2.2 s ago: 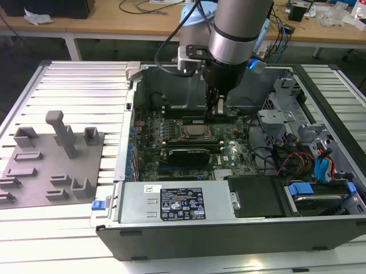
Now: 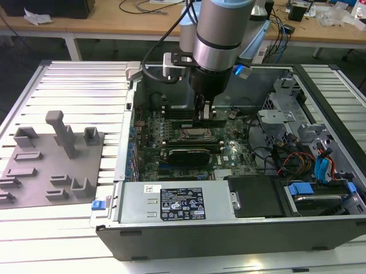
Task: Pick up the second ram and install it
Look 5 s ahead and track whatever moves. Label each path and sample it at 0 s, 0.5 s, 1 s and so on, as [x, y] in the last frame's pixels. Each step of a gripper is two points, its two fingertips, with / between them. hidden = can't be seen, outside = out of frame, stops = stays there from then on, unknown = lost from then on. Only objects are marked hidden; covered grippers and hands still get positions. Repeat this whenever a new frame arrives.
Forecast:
green RAM stick: [201, 124] [200, 126] [199, 127] [198, 129] [197, 130] [196, 133] [195, 135] [194, 137] stops
black robot gripper: [197, 126]/[197, 122] [197, 127]/[197, 124] [196, 129]/[196, 125] [195, 130]/[195, 127] [195, 132]/[195, 128] [193, 134]/[193, 130] [192, 136]/[192, 132] [192, 138]/[192, 135] stops

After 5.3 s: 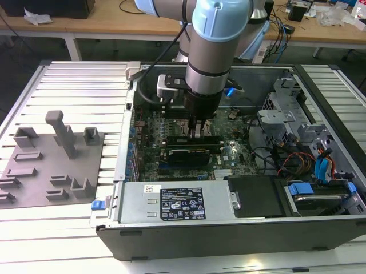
black robot gripper: [191, 141]/[191, 138] [191, 141]/[191, 138] [191, 142]/[191, 138] [192, 142]/[192, 138] [192, 141]/[192, 138] [193, 141]/[193, 138] [193, 142]/[193, 138] [193, 138]/[193, 133] [194, 132]/[194, 127] [195, 127]/[195, 121] [195, 123]/[195, 117]

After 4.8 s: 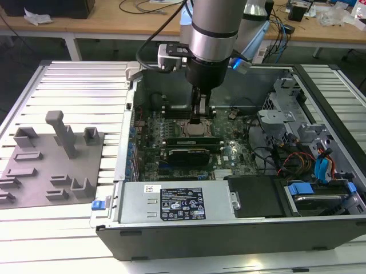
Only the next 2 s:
black robot gripper: [195, 123]/[195, 117] [195, 123]/[195, 117] [197, 124]/[197, 118] [204, 129]/[204, 124] [212, 134]/[212, 130]

